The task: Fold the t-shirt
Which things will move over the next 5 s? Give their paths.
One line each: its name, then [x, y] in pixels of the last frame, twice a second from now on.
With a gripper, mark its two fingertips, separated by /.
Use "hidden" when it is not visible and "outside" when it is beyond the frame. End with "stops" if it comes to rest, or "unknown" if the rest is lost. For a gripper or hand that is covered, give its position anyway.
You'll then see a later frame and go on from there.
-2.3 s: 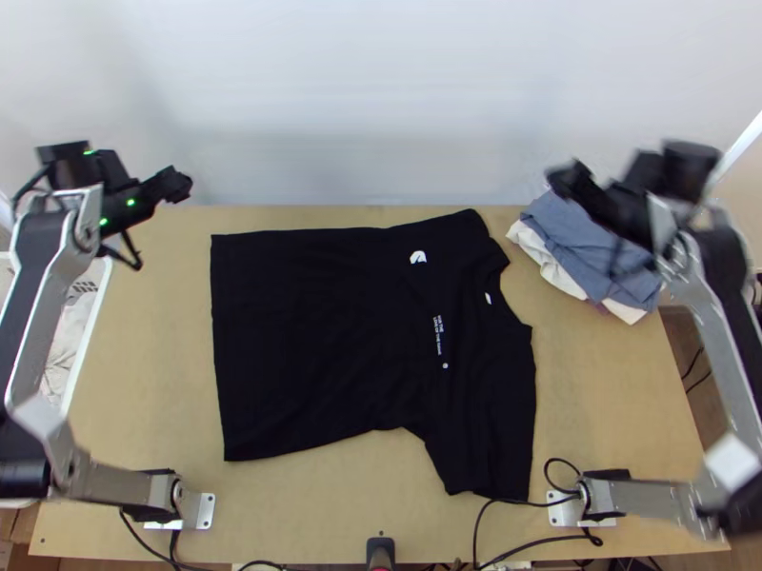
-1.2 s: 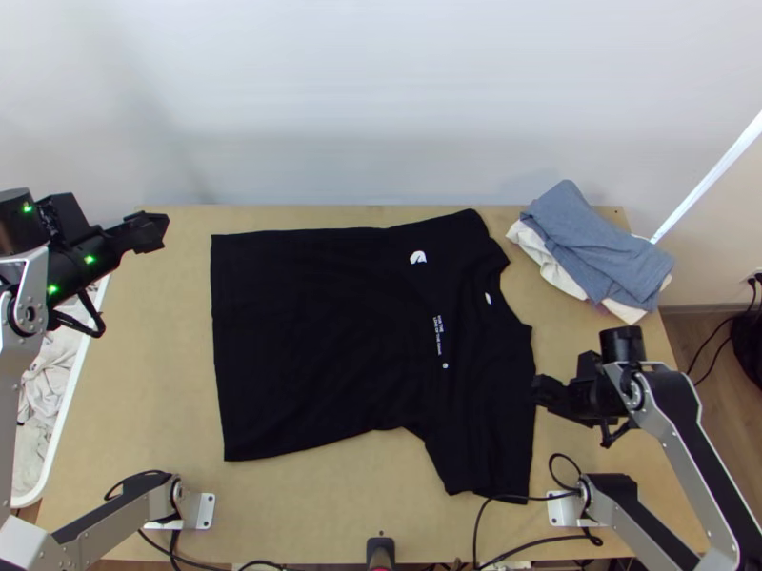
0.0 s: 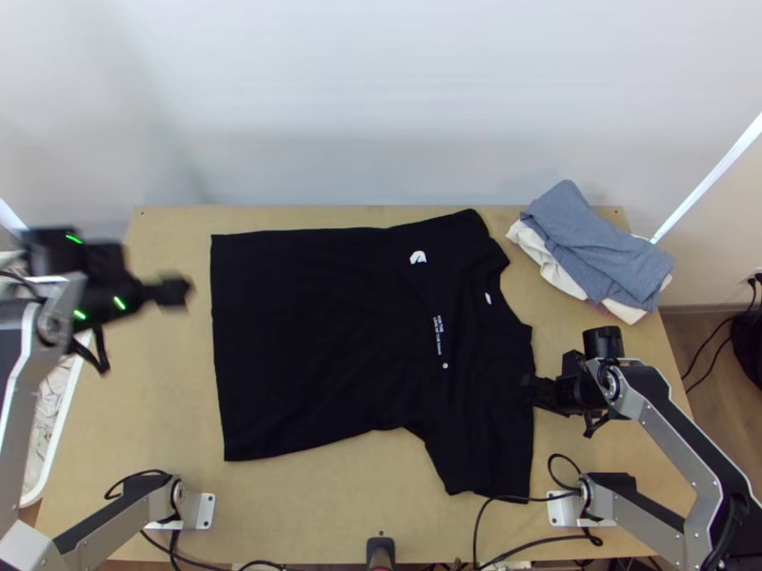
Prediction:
black t-shirt: [376, 343] [376, 343] [376, 343] [376, 343] [377, 342] [379, 329] [372, 284] [358, 219] [341, 153] [372, 197] [385, 283]
robot's left gripper: [180, 286]/[180, 286] [193, 435]/[193, 435] [215, 450]/[215, 450] [229, 450]/[229, 450] [237, 452]/[237, 452] [234, 378]/[234, 378] [175, 272]/[223, 271] [102, 168]/[160, 162] outside/[4, 59] outside outside
robot's right gripper: [528, 398]/[528, 398] [528, 397]/[528, 397] [527, 396]/[527, 396] [527, 394]/[527, 394] [528, 392]/[528, 392] [542, 349]/[542, 349] [555, 261]/[555, 261] [574, 141]/[574, 141] [660, 14]/[660, 14] outside outside

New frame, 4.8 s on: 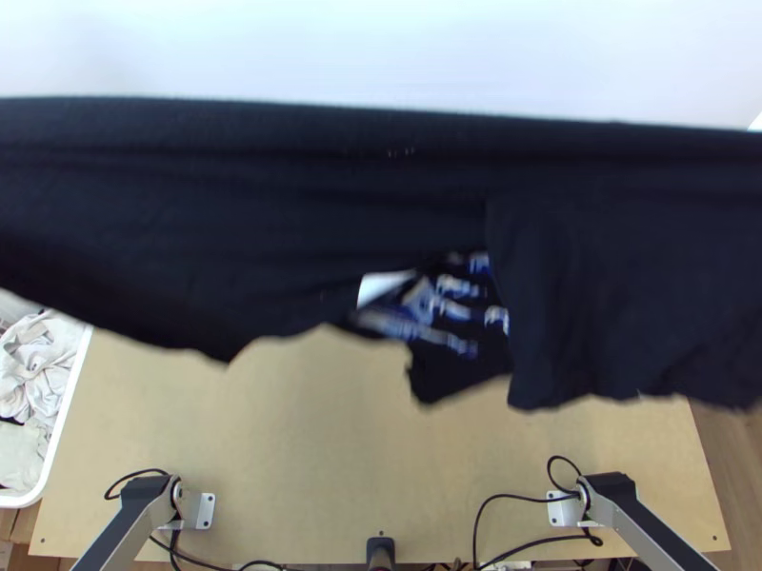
black t-shirt: [399, 240] [363, 347] [370, 401] [375, 405] [370, 384] [364, 367] [362, 367] [361, 371] [362, 377] [362, 382] [363, 388]
robot's left gripper: outside outside/[52, 203] [154, 314]/[154, 314] [194, 301]/[194, 301] [187, 268]/[224, 258] [211, 248]/[216, 245] [202, 253]/[233, 234] [179, 274]/[210, 252] [188, 315]/[219, 296] [198, 332]/[198, 332] [188, 326]/[188, 326]
robot's right gripper: outside [706, 184]/[706, 184] [568, 273]/[568, 273] [526, 263]/[526, 263] [503, 232]/[503, 232] [492, 218]/[492, 218] [494, 220]/[494, 220] [498, 248]/[498, 248] [504, 277]/[504, 277] [508, 309]/[508, 309] [524, 318]/[524, 318]

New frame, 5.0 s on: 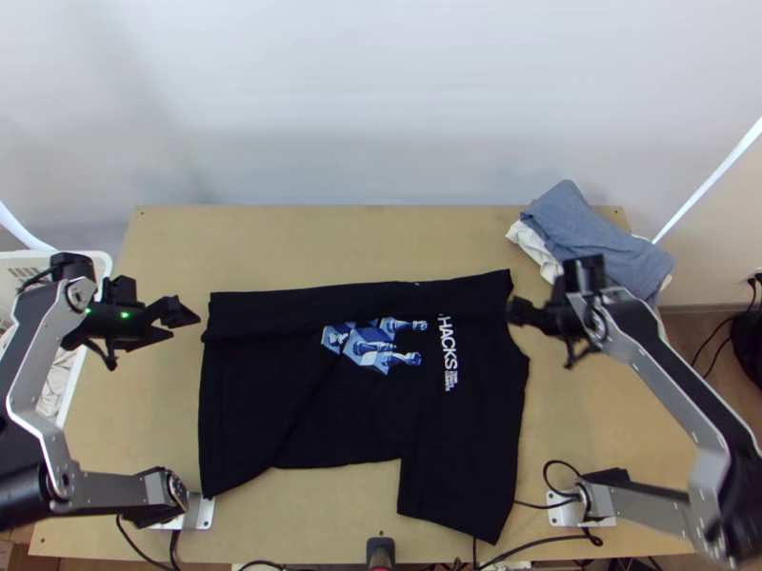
black t-shirt: [363, 388] [363, 388] [363, 388] [363, 388] [363, 388] [363, 388] [363, 388] [363, 388] [365, 386] [367, 382] [363, 364]
robot's left gripper: [188, 326]/[188, 326] [185, 321]/[185, 321] [185, 324]/[185, 324] [184, 351]/[184, 351] [175, 445]/[175, 445] [193, 463]/[193, 463] [208, 481]/[208, 481] [211, 487]/[211, 487] [222, 465]/[222, 465] [197, 424]/[233, 442] [186, 401]/[222, 418]
robot's right gripper: [524, 318]/[524, 318] [532, 410]/[532, 410] [522, 444]/[522, 444] [512, 449]/[512, 449] [512, 449]/[512, 449] [513, 448]/[513, 448] [512, 447]/[512, 447] [512, 446]/[512, 446] [512, 440]/[512, 440] [519, 419]/[519, 419] [518, 386]/[518, 386]

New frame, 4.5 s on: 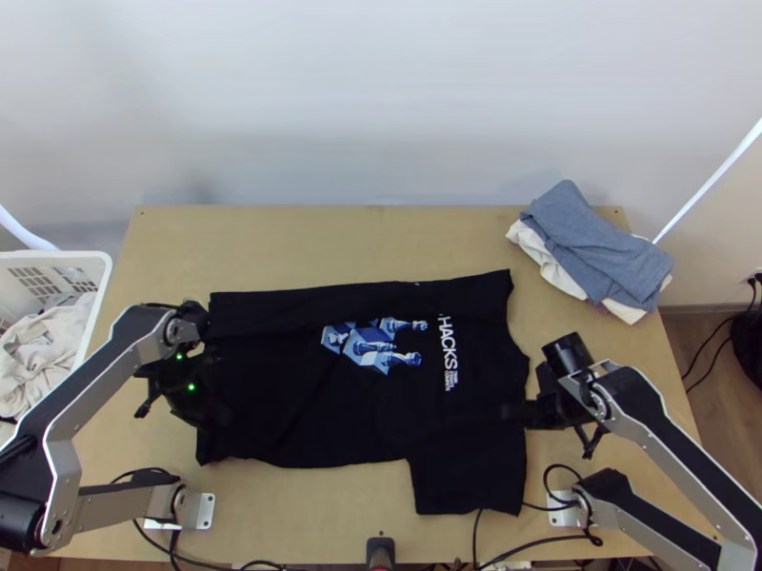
black t-shirt: [367, 382] [363, 364] [360, 347] [357, 331] [355, 323] [355, 322] [355, 322] [355, 322] [357, 321] [299, 322] [289, 322]
robot's left gripper: [197, 424]/[233, 442] [186, 401]/[222, 418] [174, 349]/[212, 357] [191, 307]/[191, 307] [202, 278]/[202, 278] [216, 278]/[216, 278] [176, 275]/[176, 275] [197, 334]/[197, 334] [237, 333]/[237, 333] [166, 321]/[166, 321] [197, 291]/[197, 291]
robot's right gripper: [519, 419]/[519, 419] [518, 386]/[518, 386] [513, 337]/[513, 337] [514, 286]/[514, 286] [503, 266]/[503, 266] [505, 234]/[505, 234] [539, 193]/[539, 193] [547, 170]/[547, 170] [556, 156]/[556, 156] [560, 158]/[560, 158] [552, 170]/[552, 170]

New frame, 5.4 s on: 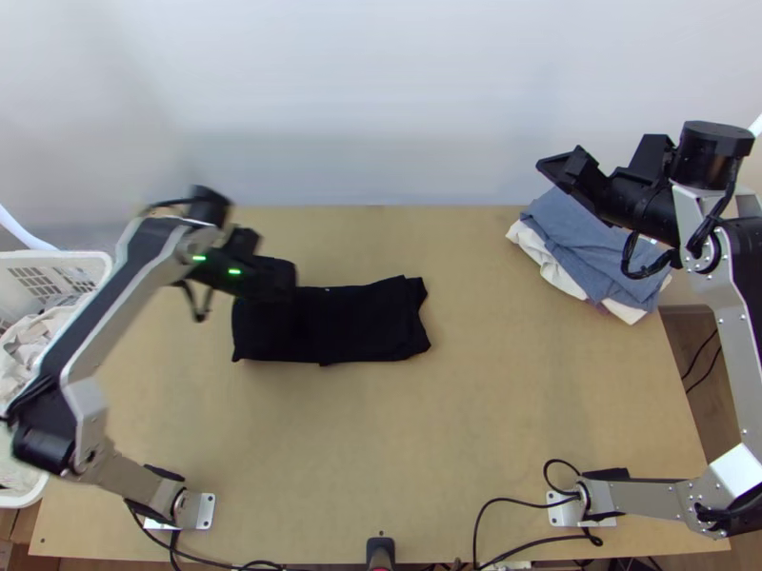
black t-shirt: [327, 319] [335, 318] [342, 317] [346, 316] [346, 316] [346, 316] [394, 281] [454, 236] [513, 192] [571, 142] [579, 161]
robot's left gripper: [298, 302]/[298, 302] [360, 304]/[360, 304] [428, 278]/[428, 278] [354, 225]/[354, 225] [313, 214]/[313, 214] [299, 211]/[299, 211] [284, 209]/[284, 209] [277, 208]/[277, 208] [273, 212]/[273, 212] [267, 214]/[267, 214] [265, 213]/[265, 213]
robot's right gripper: [552, 170]/[552, 170] [550, 174]/[550, 174] [504, 236]/[504, 236] [438, 289]/[438, 289] [406, 306]/[406, 306] [406, 311]/[406, 311] [375, 314]/[375, 314] [417, 259]/[417, 259] [515, 162]/[515, 162] [591, 107]/[591, 107] [600, 131]/[600, 131]

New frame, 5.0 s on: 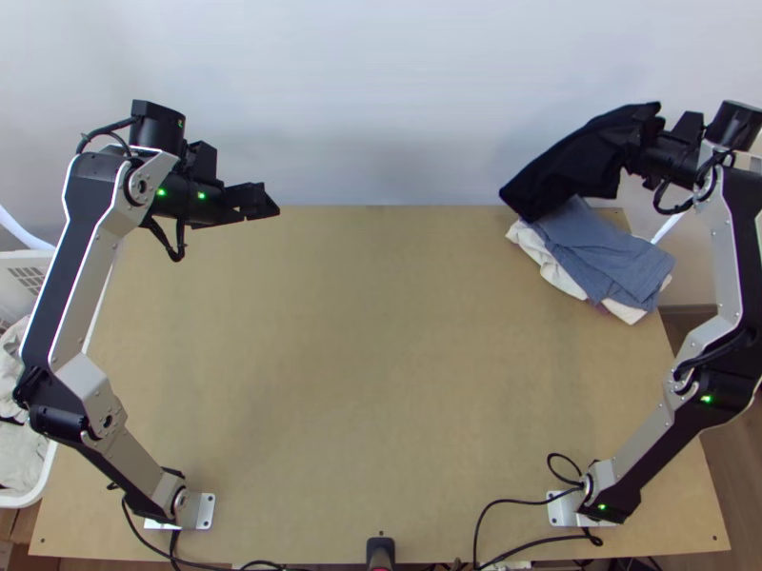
black t-shirt: [579, 161] [585, 197] [592, 233] [594, 241] stops
robot's left gripper: [265, 213]/[265, 213] [265, 214]/[265, 214] [261, 213]/[261, 213] [248, 211]/[248, 211] [228, 204]/[228, 204] [213, 200]/[213, 200] [212, 200]/[212, 200] [173, 191]/[173, 191] [90, 167]/[90, 167] outside outside
robot's right gripper: [600, 131]/[600, 131] [627, 192]/[627, 192] [640, 231]/[640, 231] [715, 248]/[715, 248] [642, 165]/[642, 165] [651, 234]/[651, 234] [662, 170]/[662, 170] [586, 195]/[586, 195] [608, 181]/[608, 181] outside outside

